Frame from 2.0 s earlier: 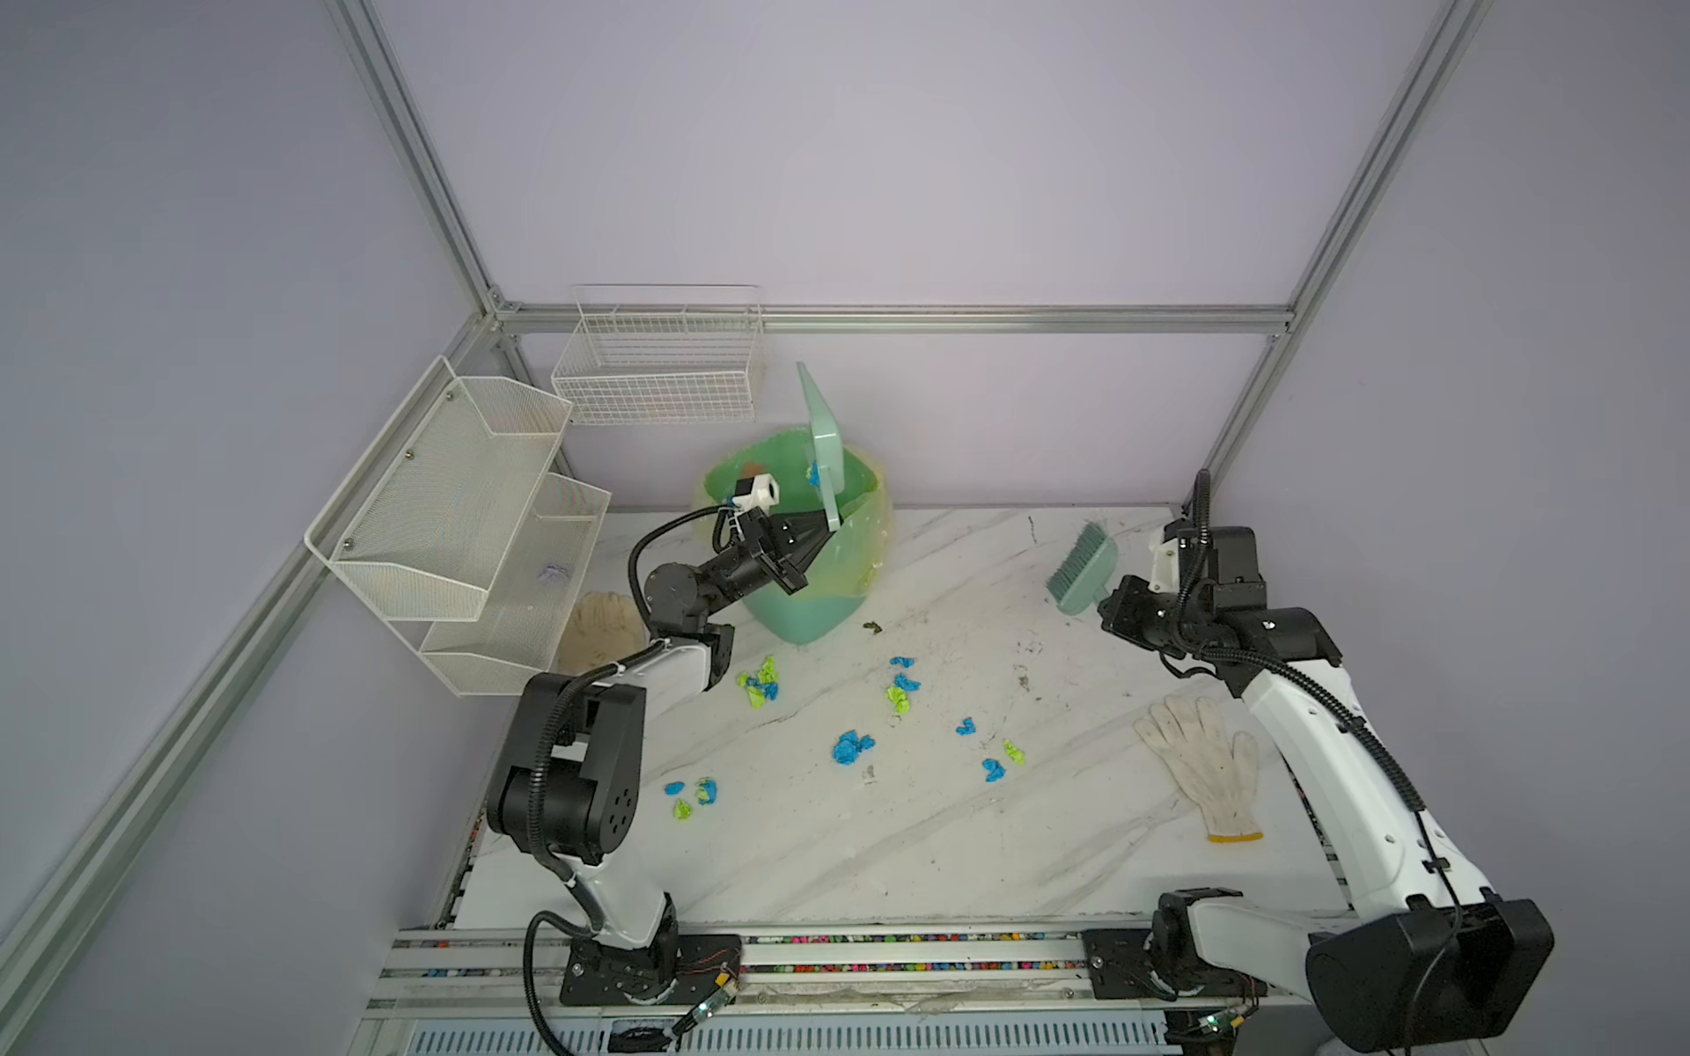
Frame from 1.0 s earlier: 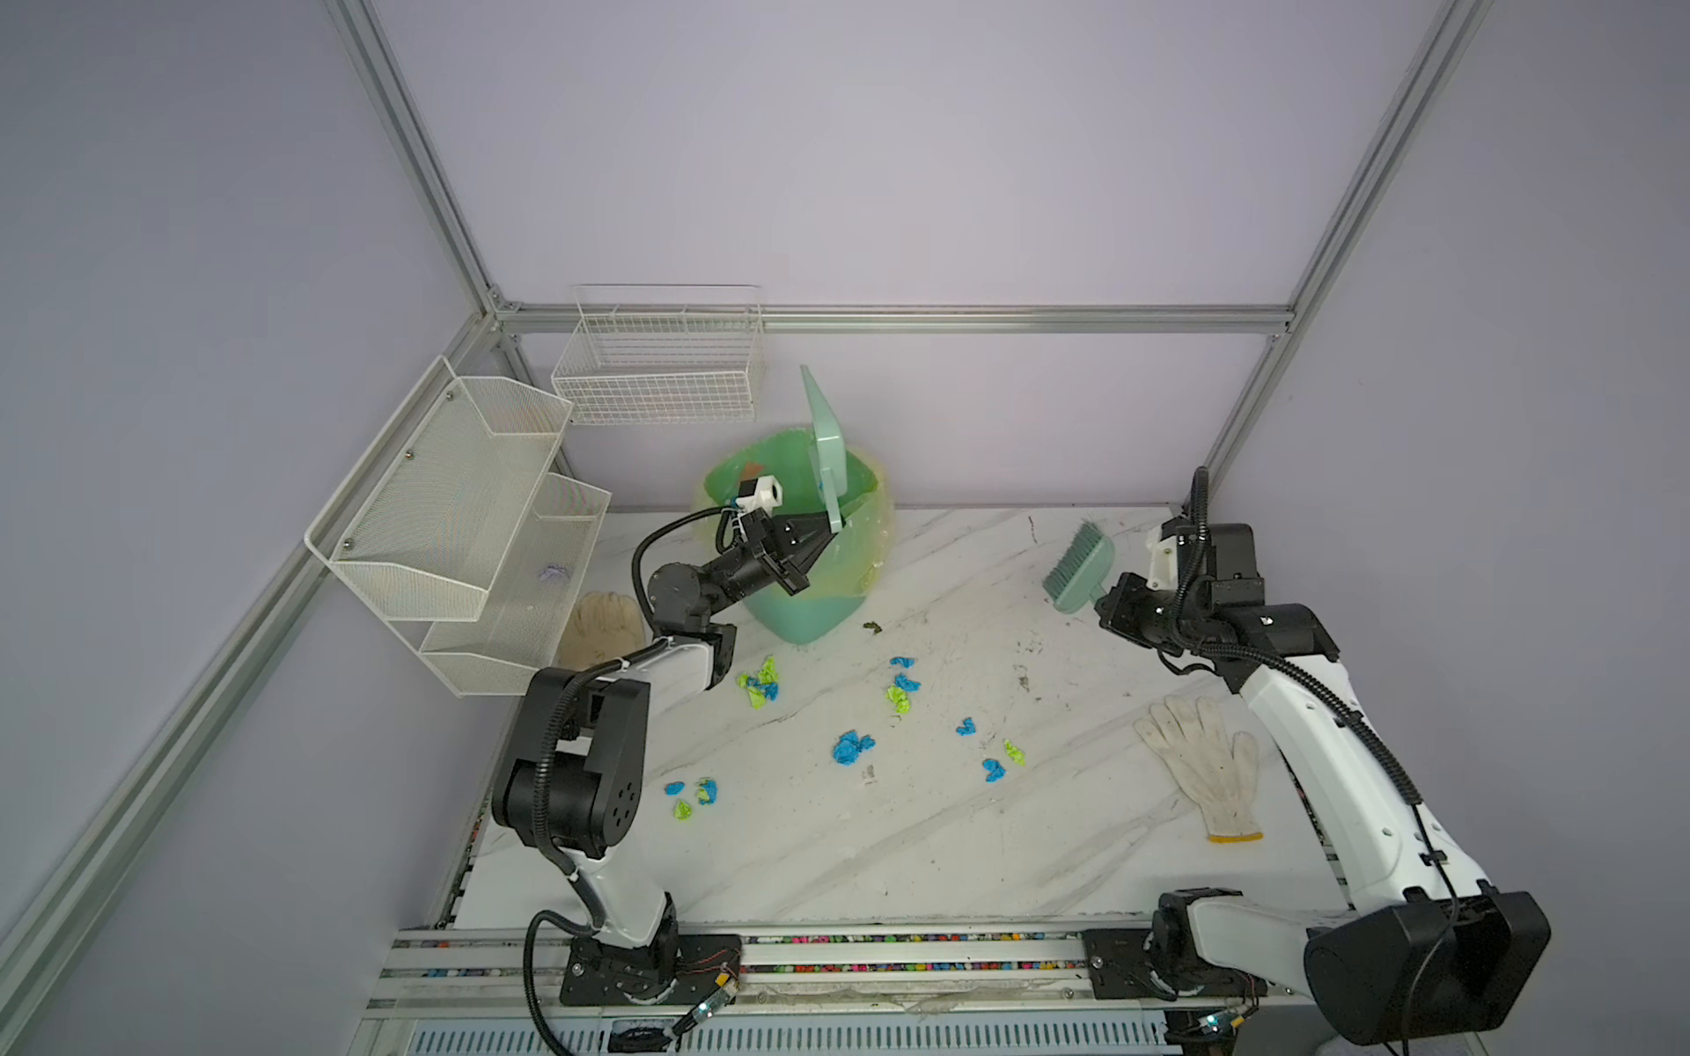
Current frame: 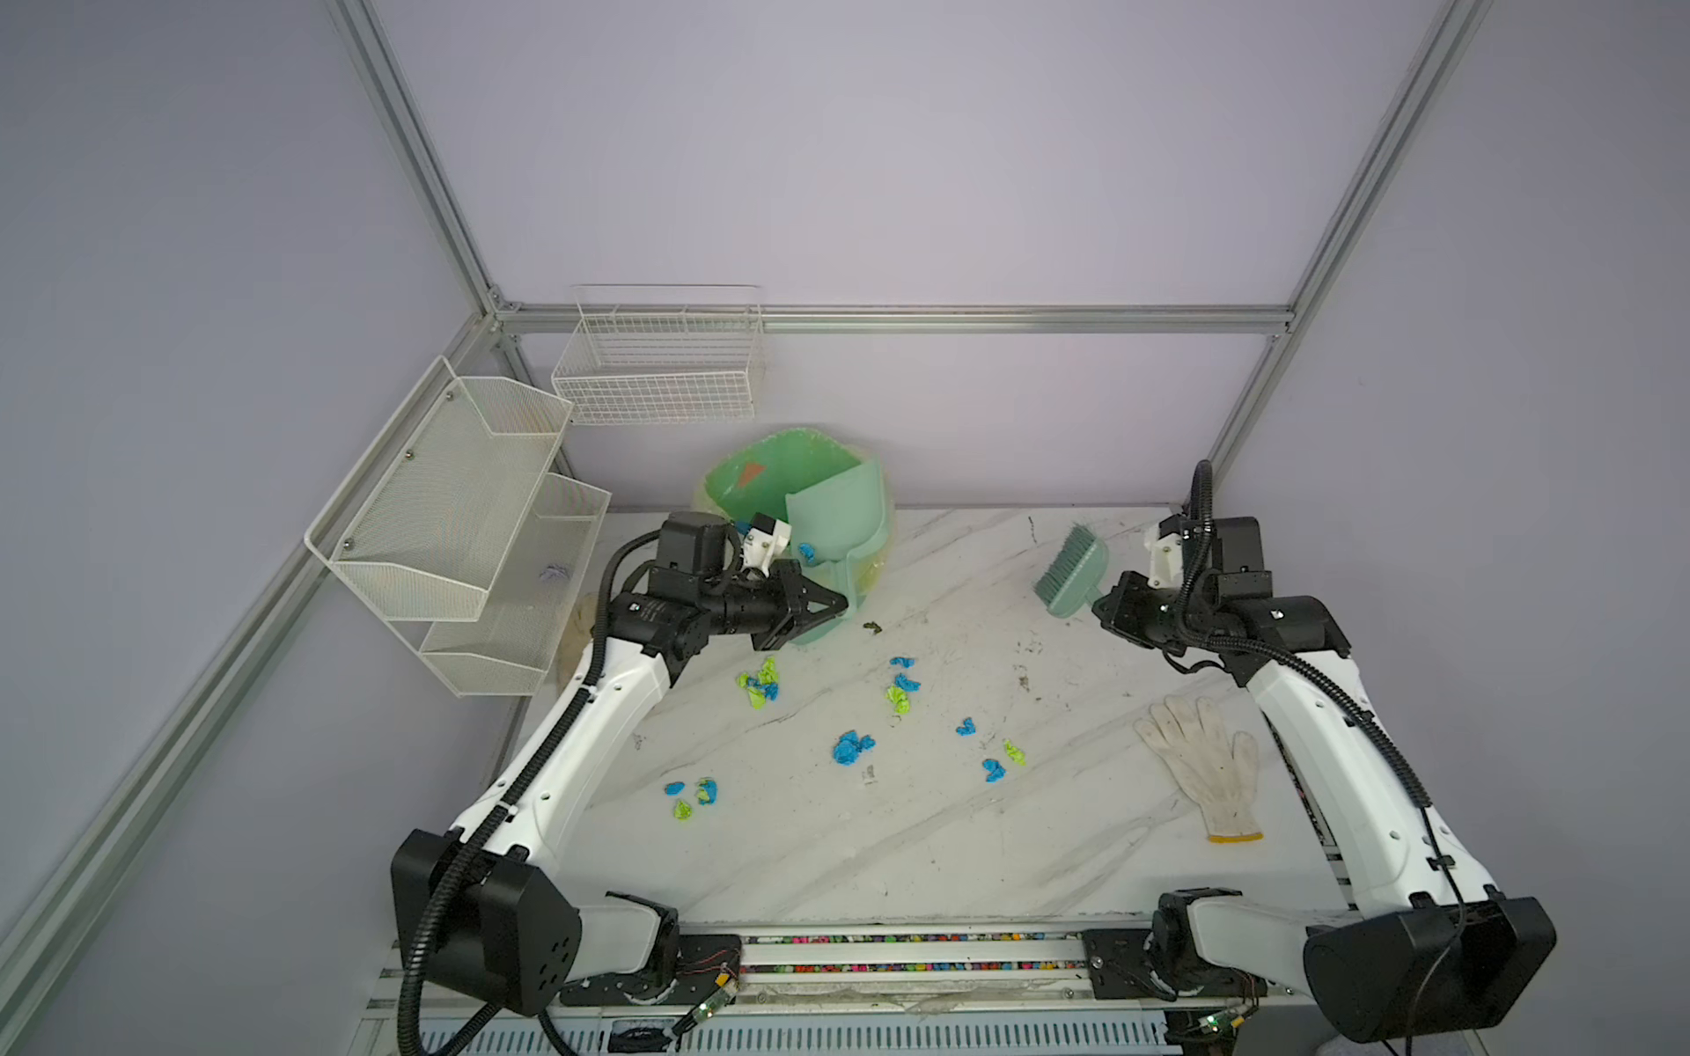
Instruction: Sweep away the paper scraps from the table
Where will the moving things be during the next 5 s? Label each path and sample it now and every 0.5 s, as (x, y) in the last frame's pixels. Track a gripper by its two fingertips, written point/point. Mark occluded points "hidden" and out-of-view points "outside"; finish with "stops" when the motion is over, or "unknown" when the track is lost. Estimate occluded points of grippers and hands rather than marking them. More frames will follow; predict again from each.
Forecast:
green dustpan: (837, 523) (845, 560) (888, 656) (919, 731) (911, 739) (899, 739) (897, 739) (900, 753) (904, 757) stops
green hand brush: (1075, 573) (1080, 562) (1068, 587) (1045, 618) (1010, 661) (994, 698) (992, 724) (1025, 721) (1029, 727) (1028, 734) (1027, 741)
blue paper scrap: (808, 552) (808, 594) hidden hidden hidden hidden hidden hidden hidden hidden hidden
robot's left gripper: (844, 603)/(845, 602) (839, 649)/(840, 649) (871, 732)/(872, 732) (877, 809)/(879, 809) (866, 815)/(868, 815) (854, 811)/(856, 811) (852, 811)/(853, 811) (853, 819)/(854, 819) stops
robot's right gripper: (1095, 607)/(1101, 610) (1100, 595)/(1107, 599) (1097, 606)/(1103, 609) (1078, 642)/(1085, 645) (1038, 689)/(1044, 691) (1026, 715)/(1034, 717) (1017, 741)/(1024, 743) (1052, 745)/(1060, 747) (1073, 755)/(1081, 757) (1082, 777)/(1090, 779) (1053, 761)/(1061, 764)

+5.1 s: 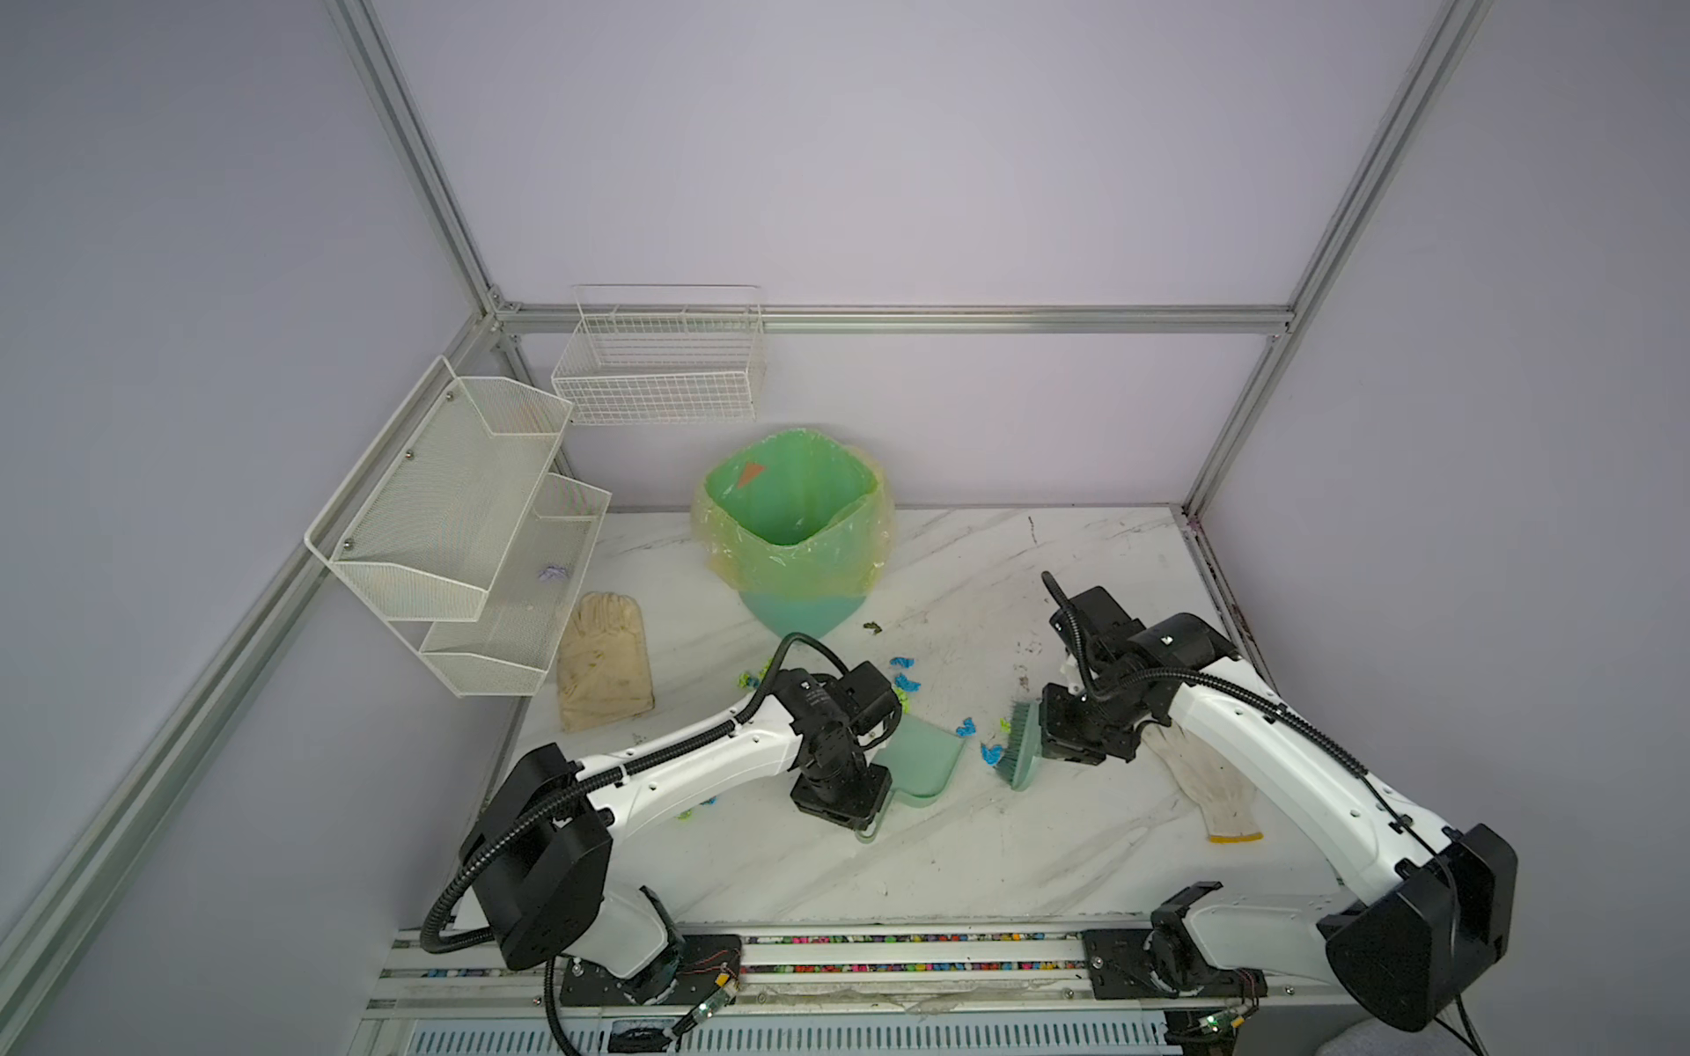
green dustpan: (914, 763) (922, 773) (932, 788) (943, 793) (954, 779) (952, 770) (951, 768) (951, 768) (946, 768) (945, 768) (955, 758)
green hand brush: (1027, 742) (1018, 702) (1030, 677) (1026, 667) (986, 697) (973, 690) (963, 658) (967, 645) (954, 694) (958, 682) (1000, 654)
blue paper scrap: (993, 752) (969, 733) (962, 725) (959, 721) (952, 731) hidden hidden (951, 697) hidden hidden hidden
lime green paper scrap: hidden hidden (996, 715) (996, 715) (968, 737) (951, 767) (948, 774) (948, 774) (943, 774) (943, 771) (953, 761)
robot's left gripper: (864, 825)/(865, 826) (868, 841)/(870, 841) (876, 854)/(878, 854) (895, 849)/(896, 849) (910, 834)/(911, 835) (906, 822)/(908, 823) stops
robot's right gripper: (1045, 753)/(1053, 755) (1016, 687)/(1024, 690) (1053, 682)/(1061, 683) (1043, 683)/(1051, 683) (1014, 715)/(1022, 714) (1003, 713)/(1010, 712) (983, 686)/(990, 685) (988, 667)/(995, 666) (979, 714)/(986, 714) (988, 710)/(994, 711) (1022, 684)/(1029, 684)

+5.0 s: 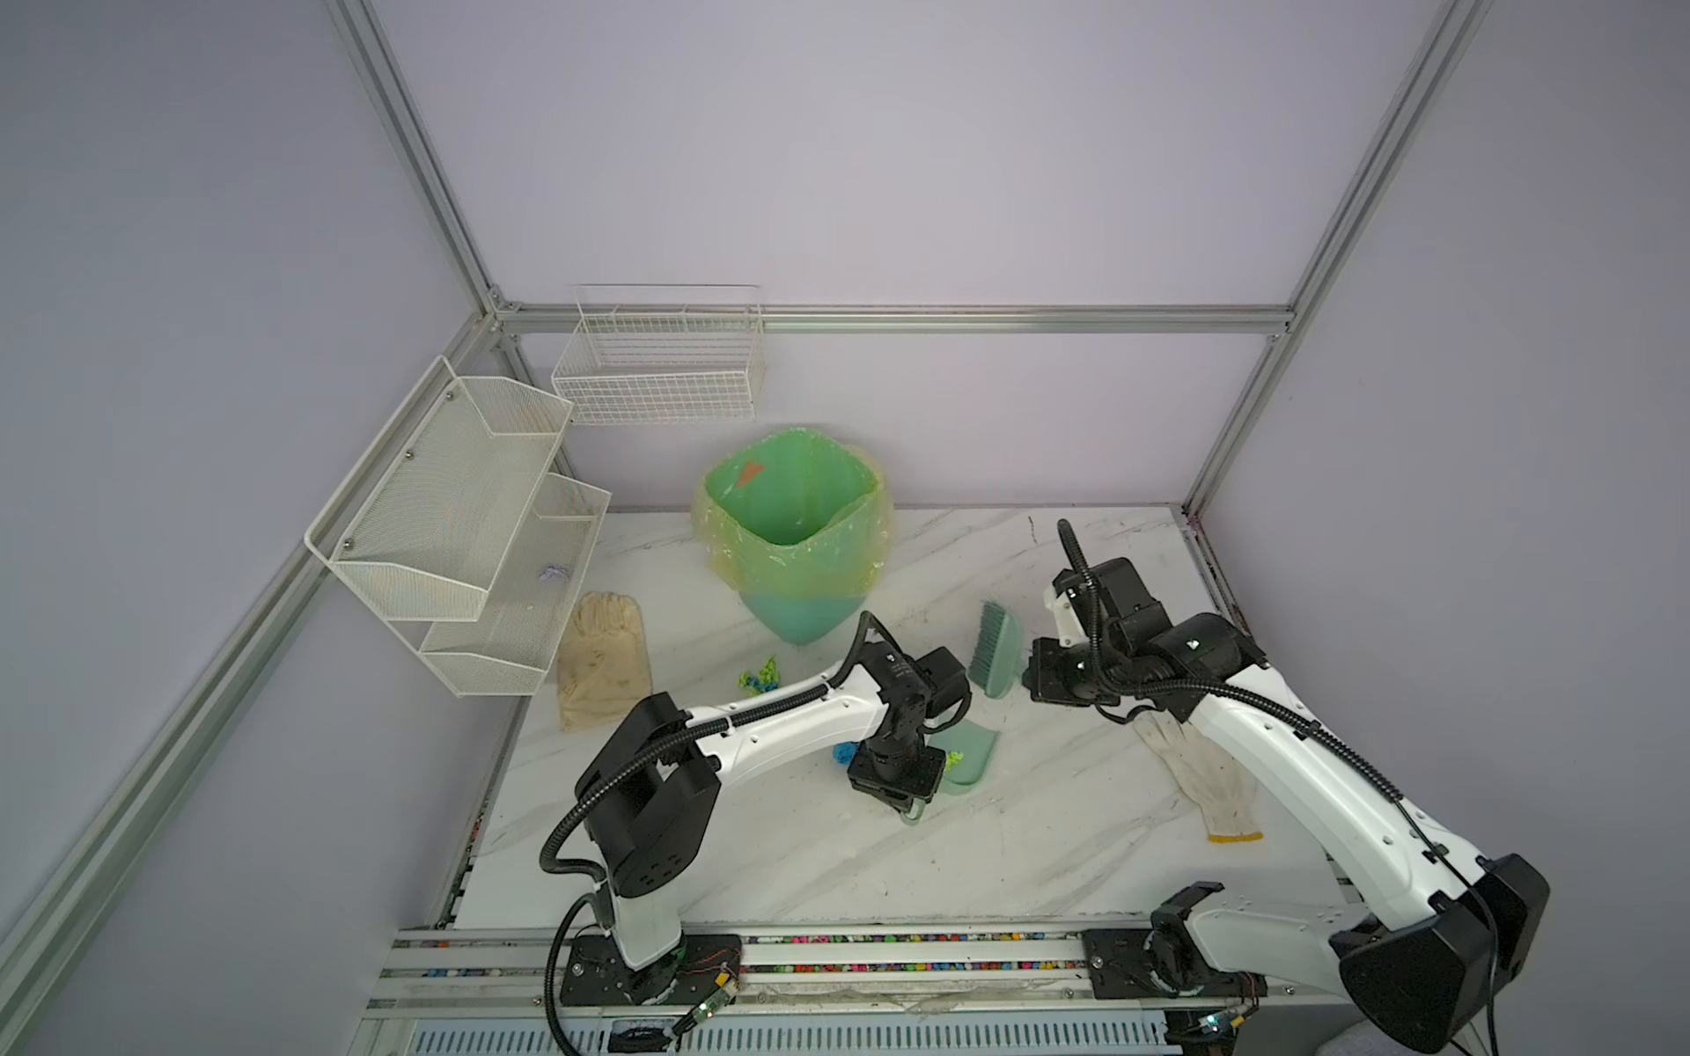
green dustpan: (956, 758) (969, 713) (982, 641) (971, 556) (933, 515) (889, 485) (853, 461) (834, 447) (821, 441) (830, 444) (851, 487)
green hand brush: (1004, 652) (1048, 618) (1067, 596) (1069, 588) (1064, 587) (1058, 588) (1053, 587) stops
small blue paper scrap: hidden hidden hidden (940, 523) (906, 513) (864, 500) (834, 486) hidden (808, 473) hidden hidden
blue paper scrap: hidden hidden hidden (953, 565) (919, 542) (875, 514) (838, 495) hidden (813, 486) hidden hidden
lime green paper scrap: (953, 760) (964, 713) (977, 647) (975, 574) (940, 534) (896, 502) (852, 486) hidden (800, 483) hidden hidden
blue paper scrap: hidden hidden hidden hidden hidden (848, 507) (830, 500) hidden (813, 486) hidden hidden
robot's left gripper: (907, 809)/(908, 809) (919, 769)/(921, 769) (934, 700)/(936, 700) (937, 617)/(938, 617) (915, 572)/(916, 571) (888, 542)/(889, 541) (855, 535)/(855, 533) (847, 513)/(847, 512) (842, 512)/(841, 511) (847, 516)/(846, 516) (864, 541)/(864, 541)
robot's right gripper: (1026, 679)/(1034, 680) (1065, 647)/(1072, 648) (1081, 626)/(1088, 628) (1081, 618)/(1088, 621) stops

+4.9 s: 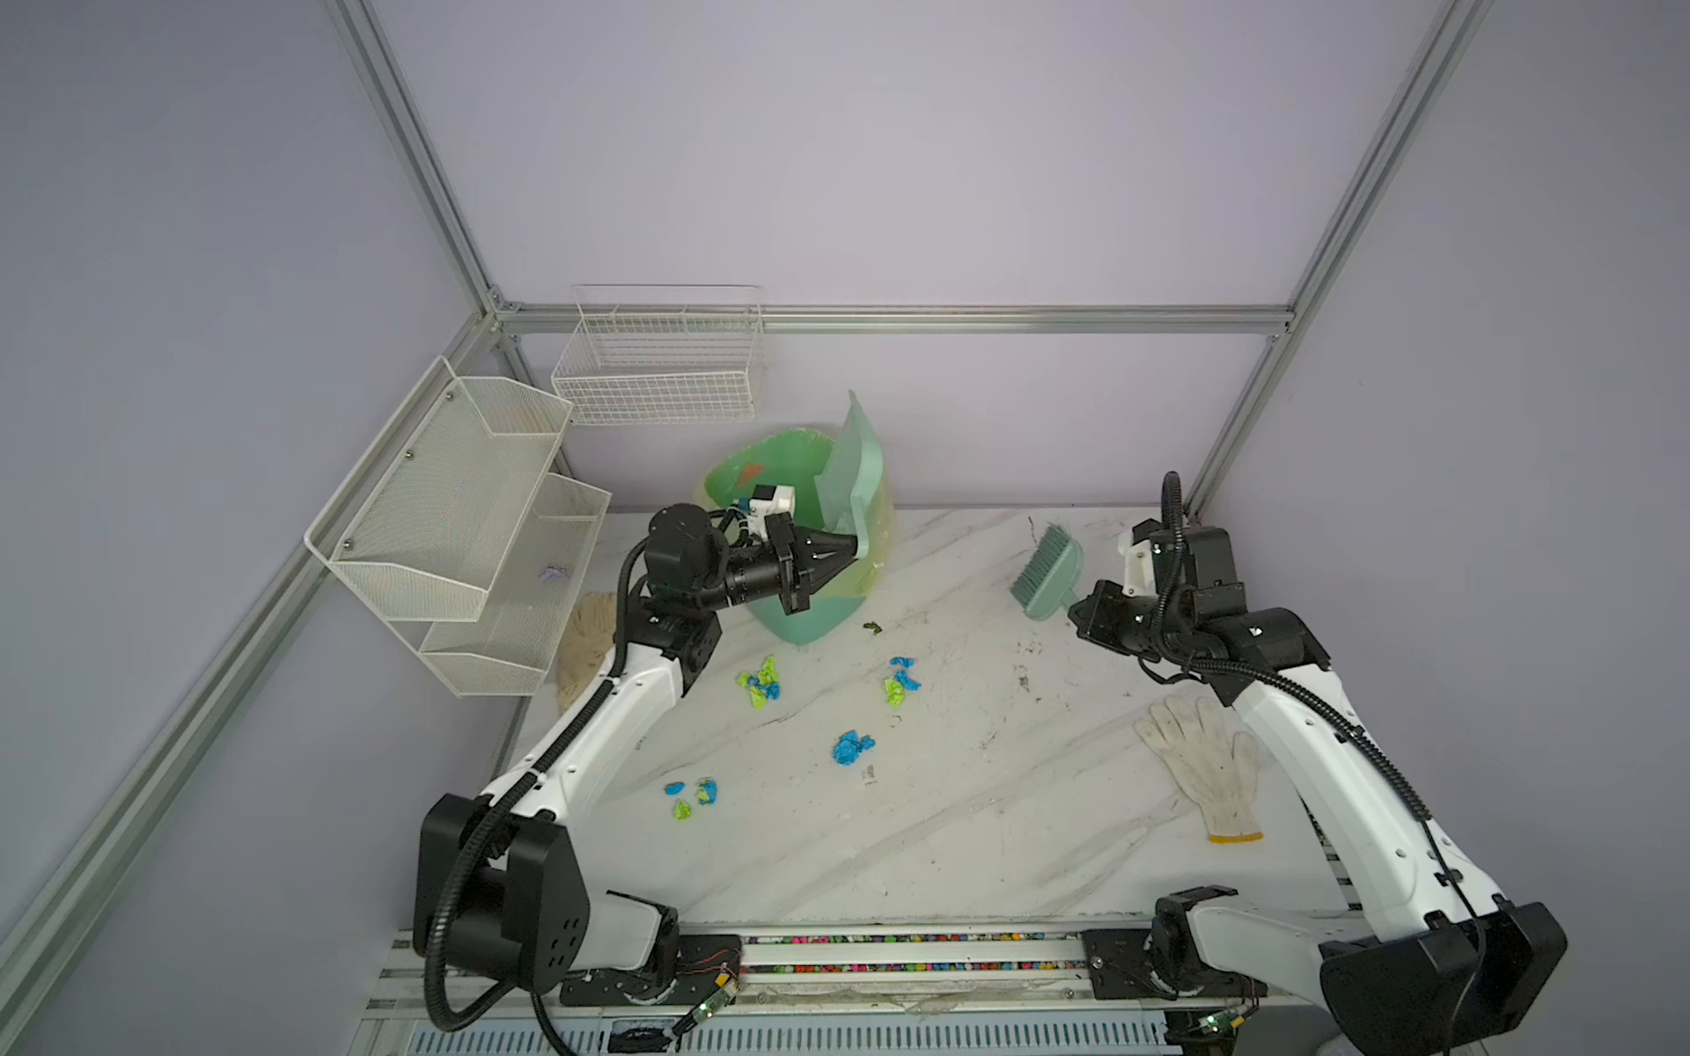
green dustpan: (850, 478) (855, 549) (870, 627) (856, 675) (842, 729) (832, 781) (831, 804) stops
green hand brush: (1054, 576) (1055, 562) (1058, 565) (1032, 588) (979, 606) (919, 635) (893, 666) (887, 683) (882, 691) (869, 698) (854, 729)
robot's left gripper: (863, 545)/(863, 544) (859, 639)/(860, 639) (847, 714)/(849, 714) (819, 754)/(821, 754) (800, 799)/(801, 799) (784, 857)/(786, 857) (782, 875)/(784, 875) (782, 876)/(783, 876) (780, 884)/(782, 884) (788, 882)/(789, 882) (795, 879)/(796, 879)
robot's right gripper: (1071, 612)/(1078, 614) (1074, 595)/(1080, 598) (1079, 598)/(1086, 600) (1064, 612)/(1071, 613) (1010, 637)/(1017, 636) (948, 654)/(955, 651) (929, 685)/(936, 681) (922, 708)/(928, 704) (921, 708)/(927, 703) (906, 716)/(912, 711) (887, 751)/(892, 745)

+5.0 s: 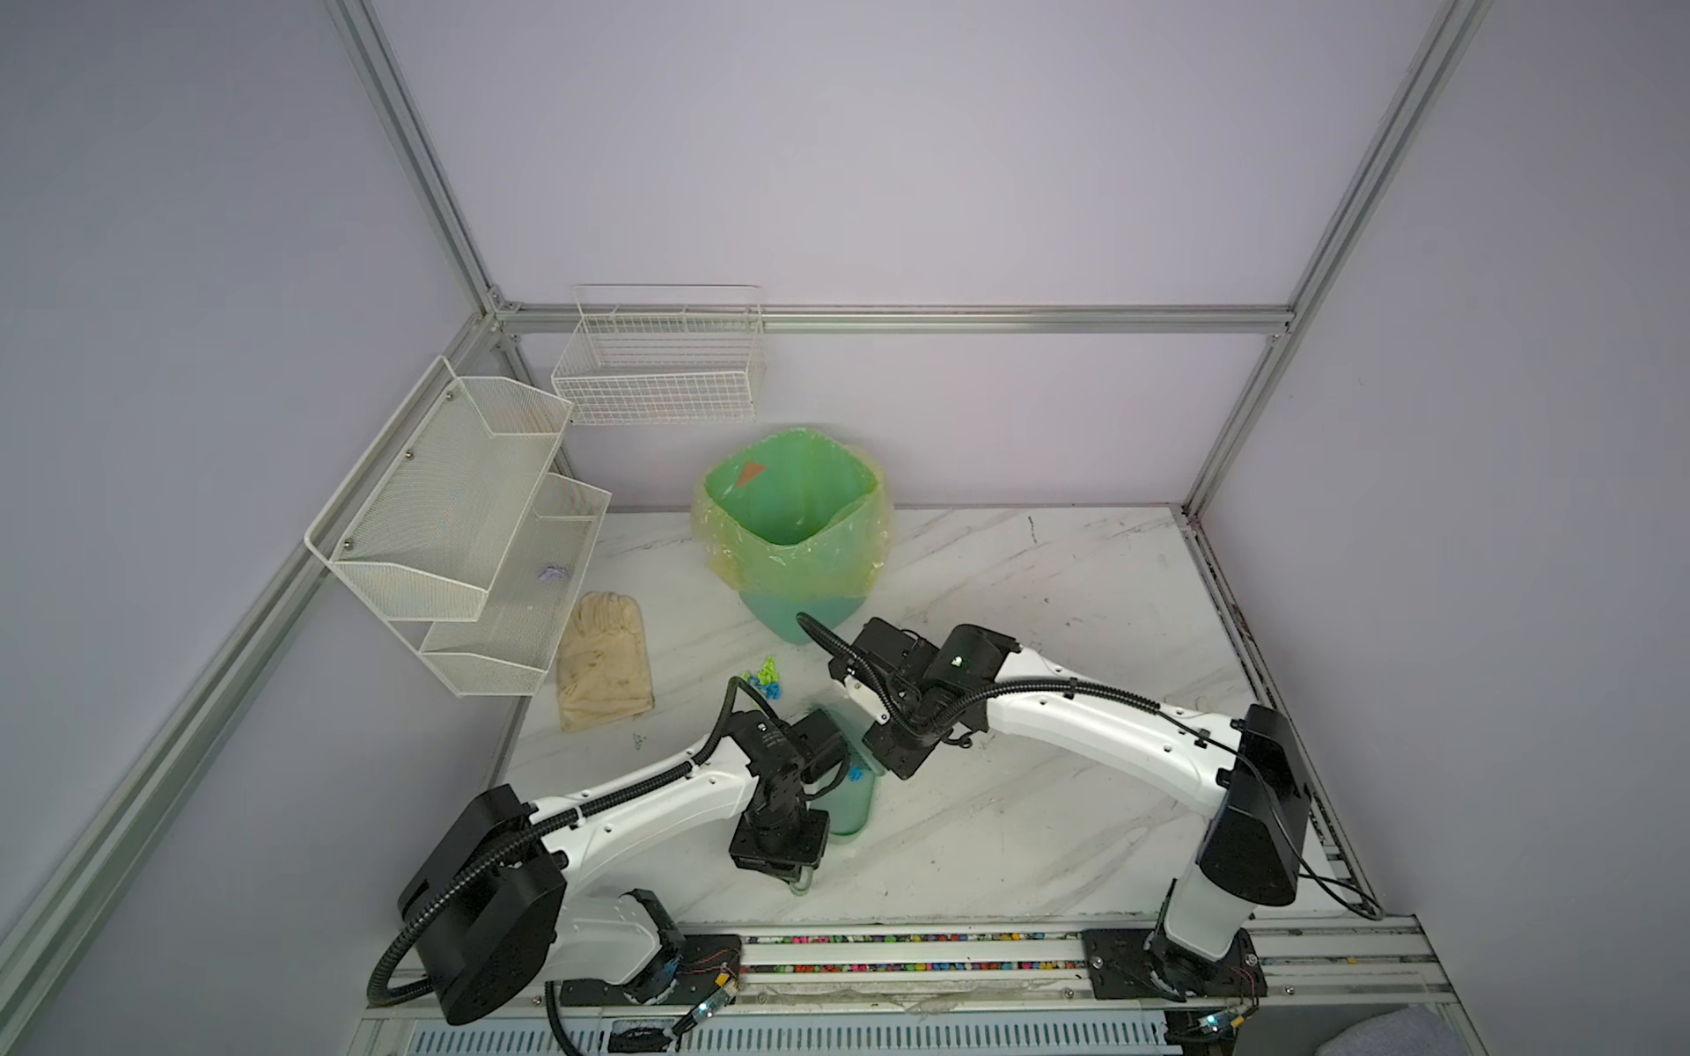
green dustpan: (837, 805) (840, 805) (842, 805) (836, 803) (835, 803) (831, 799) (813, 785) (777, 754) (716, 695) (674, 621) (626, 518)
green hand brush: (853, 731) (858, 731) (824, 681) (841, 744) (845, 729) (859, 678) (871, 653) (887, 638) (903, 631) stops
large blue paper scrap: (855, 771) (850, 824) (853, 826) (845, 818) (844, 818) (840, 815) (823, 799) (791, 766) (745, 713) (718, 657) hidden
robot's left gripper: (795, 879)/(796, 879) (798, 881)/(800, 881) (799, 885)/(801, 885) (797, 879)/(799, 879) (796, 878)/(798, 878) (795, 877)/(797, 878) (771, 856)/(773, 856) (734, 830)/(736, 830) (692, 779)/(694, 779) (671, 714)/(673, 714) (630, 613)/(632, 613)
robot's right gripper: (887, 754)/(892, 748) (899, 748)/(904, 742) (860, 708)/(865, 703) (868, 753)/(873, 746) (887, 750)/(892, 744) (892, 700)/(898, 696) (906, 682)/(912, 679) (921, 675)/(927, 672) (944, 673)/(951, 669) stops

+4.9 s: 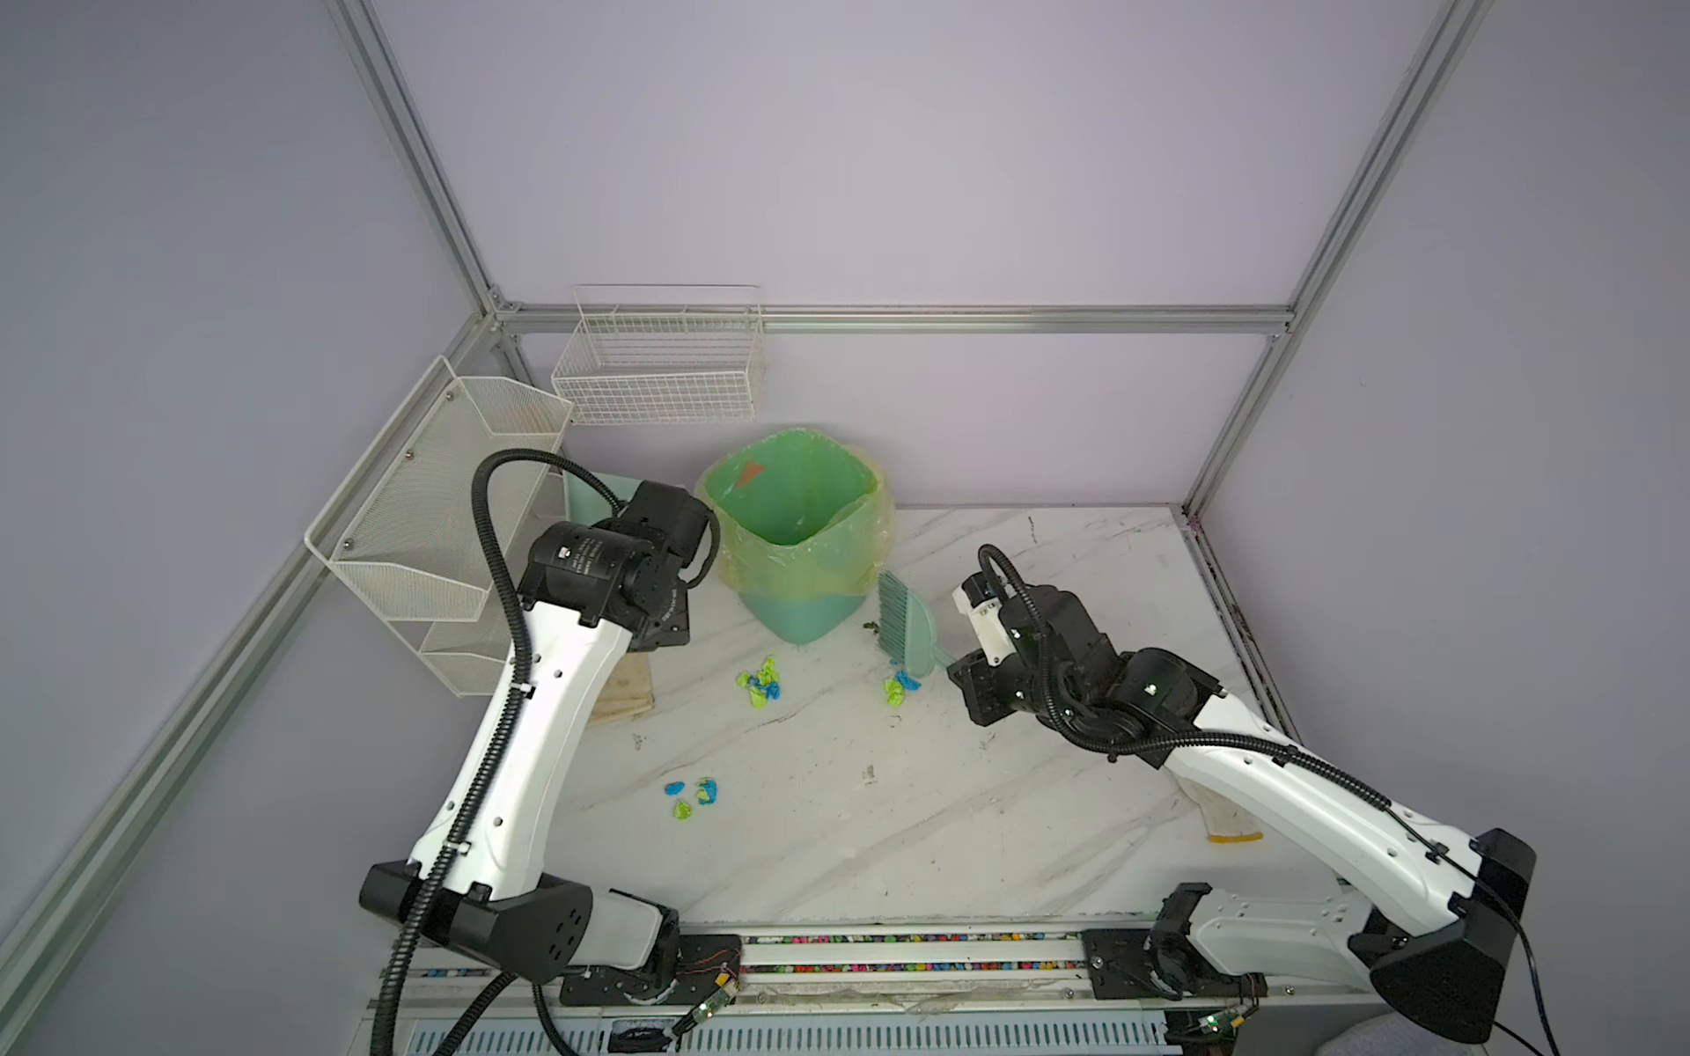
green dustpan: (621, 528) (645, 480) (698, 442) (747, 457) (766, 469) (747, 474) (742, 460) (758, 500) (777, 554) (797, 604) (819, 642)
green hand brush: (911, 631) (908, 628) (906, 626) (907, 624) (908, 623) (908, 621) (908, 623) (920, 610) (934, 594) (946, 582) (947, 586)
robot's left gripper: (630, 627)/(631, 627) (627, 578)/(629, 578) (669, 530)/(671, 531) (712, 518)/(712, 519) (723, 529)/(724, 531) (715, 553)/(716, 554) (700, 554)/(702, 555) (712, 578)/(713, 579) (729, 637)/(730, 637) (756, 702)/(758, 702) (782, 755)/(784, 755)
robot's right gripper: (950, 672)/(957, 669) (945, 670)/(951, 667) (943, 667)/(950, 664) (946, 665)/(953, 662) (945, 663)/(952, 661) (945, 663)/(952, 661) (944, 664)/(950, 662) (945, 647)/(952, 645) (960, 637)/(967, 634) (977, 628)/(984, 625) (977, 636)/(983, 632)

